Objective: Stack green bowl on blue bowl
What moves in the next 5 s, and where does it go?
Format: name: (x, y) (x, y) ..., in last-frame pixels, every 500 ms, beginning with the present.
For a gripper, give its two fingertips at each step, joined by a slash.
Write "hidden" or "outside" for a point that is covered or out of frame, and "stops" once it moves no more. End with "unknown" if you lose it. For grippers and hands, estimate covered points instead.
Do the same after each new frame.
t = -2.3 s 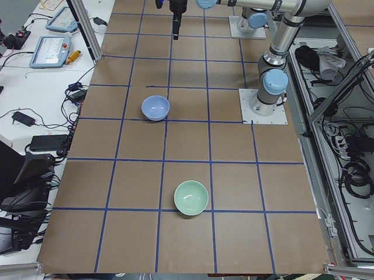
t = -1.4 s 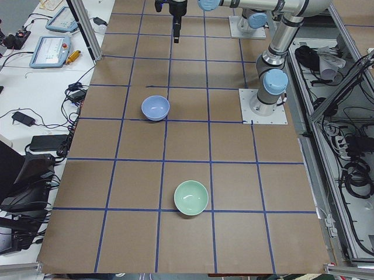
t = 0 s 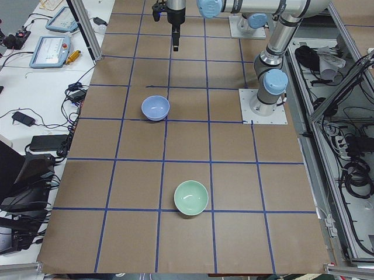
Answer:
robot gripper: (176, 51)/(176, 44) (180, 79)/(181, 72) (184, 108)/(187, 99) (189, 134)/(195, 125) (195, 157)/(205, 149) (197, 175)/(212, 168) (196, 187)/(214, 182) (193, 194)/(213, 193) (193, 199)/(212, 199) (197, 199)/(209, 199) (201, 199)/(206, 199)

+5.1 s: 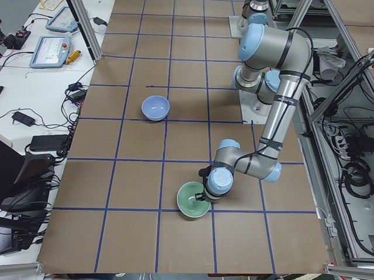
green bowl: (194, 199) (194, 199) (194, 199) (192, 199) (191, 198) (177, 175) (160, 144) (156, 121) (152, 100) stops
robot gripper: (202, 199)/(205, 199) (202, 199)/(205, 199) (202, 199)/(205, 199) (202, 198)/(205, 198) (202, 197)/(206, 197) (191, 175)/(194, 175) (176, 146)/(178, 146) (170, 122)/(173, 122) (165, 101)/(168, 100) stops

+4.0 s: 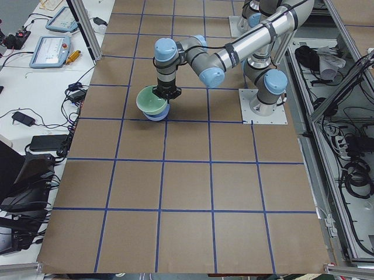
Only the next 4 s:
robot gripper: (165, 101)/(168, 100) (165, 100)/(168, 100) (165, 100)/(168, 99) (164, 98)/(168, 97) (162, 91)/(171, 89) (159, 84)/(174, 82) (158, 75)/(175, 72) (162, 64)/(173, 59) (165, 52)/(171, 46)

